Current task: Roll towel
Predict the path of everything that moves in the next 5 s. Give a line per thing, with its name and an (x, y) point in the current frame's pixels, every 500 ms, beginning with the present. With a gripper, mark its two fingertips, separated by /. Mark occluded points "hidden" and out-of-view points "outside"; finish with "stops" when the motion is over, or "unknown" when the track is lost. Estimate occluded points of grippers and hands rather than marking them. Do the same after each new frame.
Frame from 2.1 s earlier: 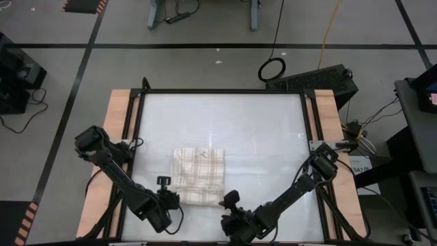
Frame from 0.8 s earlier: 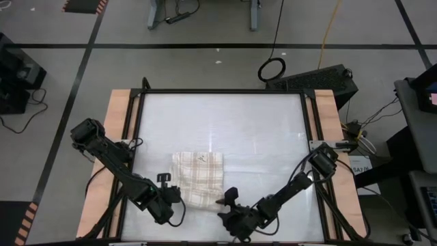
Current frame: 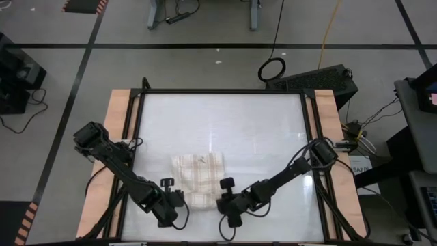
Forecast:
beige plaid towel: (199, 181) (200, 182) (205, 177) (206, 173) (206, 171) (205, 170) (204, 169) (205, 169) (208, 169) (208, 168) (206, 165)
robot's left gripper: (175, 203)/(175, 205) (176, 207)/(176, 208) (181, 197)/(180, 198) (183, 194)/(183, 195) (184, 192)/(183, 194) (185, 191)/(185, 192) (186, 191)/(186, 192) (186, 191)/(186, 192) (186, 186)/(186, 193) (180, 177)/(179, 190) (195, 173)/(196, 183)
robot's right gripper: (218, 204)/(218, 203) (222, 208)/(221, 206) (227, 200)/(226, 198) (228, 197)/(227, 192) (232, 185)/(229, 173) (230, 201)/(229, 188) (229, 193)/(227, 184) (228, 188)/(228, 187) (230, 190)/(230, 189) (229, 186)/(228, 186) (227, 182)/(226, 181)

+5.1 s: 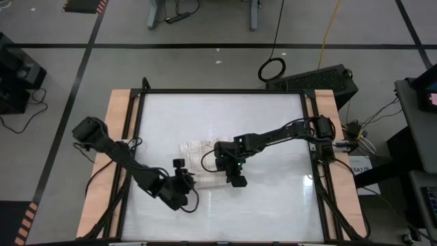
beige plaid towel: (206, 164) (206, 164) (206, 163) (207, 162) (207, 160) (208, 156) (209, 159) (214, 176) (217, 180) (217, 175) (216, 171)
robot's left gripper: (195, 174)/(196, 182) (194, 181)/(194, 186) (191, 175)/(191, 188) (191, 183)/(191, 184) (193, 183)/(193, 183) (195, 180)/(195, 181) (196, 180)/(196, 180) (194, 195)/(194, 195) (194, 198)/(194, 199) (195, 191)/(195, 192) (195, 190)/(195, 190)
robot's right gripper: (226, 181)/(226, 181) (227, 180)/(226, 180) (227, 180)/(227, 180) (228, 181)/(228, 179) (230, 171)/(228, 161) (235, 179)/(233, 169) (237, 172)/(235, 165) (241, 191)/(241, 191) (243, 196)/(243, 196) (244, 193)/(244, 193) (242, 189)/(241, 183)

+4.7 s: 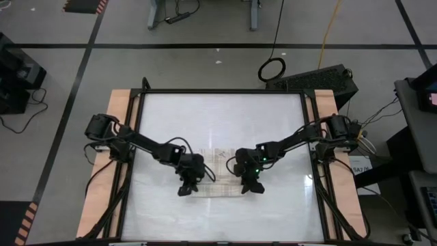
beige plaid towel: (216, 173) (216, 171) (216, 170) (215, 170) (214, 168) (214, 167) (214, 166) stops
robot's left gripper: (195, 190)/(194, 191) (195, 190)/(195, 190) (195, 189)/(195, 190) (196, 189)/(196, 189) (196, 188)/(196, 189) (196, 188)/(196, 189) (198, 184)/(198, 190) (195, 171)/(194, 184) (202, 190)/(202, 203) (200, 183)/(201, 196) (196, 175)/(197, 191)
robot's right gripper: (243, 192)/(242, 190) (247, 180)/(246, 171) (245, 201)/(243, 190) (236, 197)/(236, 187) (236, 190)/(235, 178) (238, 186)/(236, 172) stops

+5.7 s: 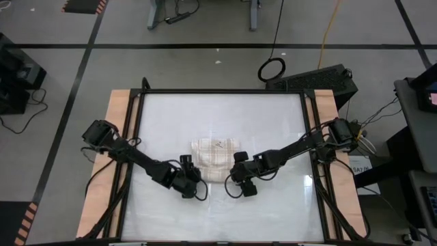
beige plaid towel: (216, 161) (215, 164) (214, 166) (215, 168) stops
robot's left gripper: (197, 168)/(198, 179) (197, 177)/(197, 180) (196, 182)/(196, 185) (196, 184)/(196, 186) (196, 186)/(195, 189) stops
robot's right gripper: (239, 185)/(236, 174) (239, 181)/(236, 169) (242, 183)/(241, 170) (238, 194)/(237, 180) (236, 189)/(234, 178) (232, 184)/(231, 175) (232, 187)/(230, 172) (237, 182)/(235, 169) (237, 192)/(235, 176) (233, 187)/(231, 173) (234, 192)/(232, 178)

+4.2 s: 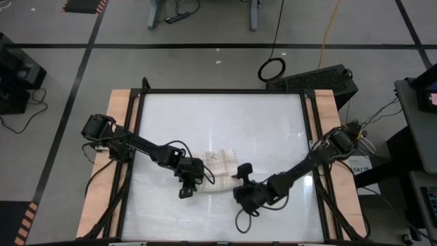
robot's left gripper: (196, 188)/(196, 190) (196, 188)/(196, 190) (196, 188)/(196, 190) (196, 188)/(196, 191) (196, 189)/(195, 191) (195, 185)/(194, 192) (195, 168)/(195, 179) (199, 178)/(200, 191) (203, 179)/(203, 192) (200, 176)/(200, 188) (199, 179)/(199, 183)
robot's right gripper: (235, 191)/(233, 176) (233, 186)/(232, 173) (234, 190)/(232, 176) (233, 189)/(231, 178) (230, 185)/(229, 180) (230, 186)/(229, 184) (230, 186)/(230, 184) (231, 181)/(231, 179) stops

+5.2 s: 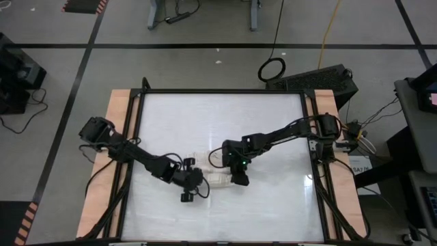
robot's left gripper: (199, 182)/(199, 184) (201, 185)/(200, 187) (200, 186)/(200, 189) (201, 187)/(201, 189) (202, 187)/(202, 190) (202, 187)/(202, 189) (202, 187)/(202, 190) (202, 187)/(202, 190) (202, 183)/(202, 192) (196, 173)/(196, 188) (193, 182)/(195, 197)
robot's right gripper: (233, 180)/(232, 177) (241, 174)/(239, 164) (241, 186)/(239, 174) (233, 189)/(232, 178) (234, 188)/(232, 176) (232, 185)/(230, 173) (231, 181)/(228, 168) (232, 182)/(228, 170) (230, 182)/(228, 175) stops

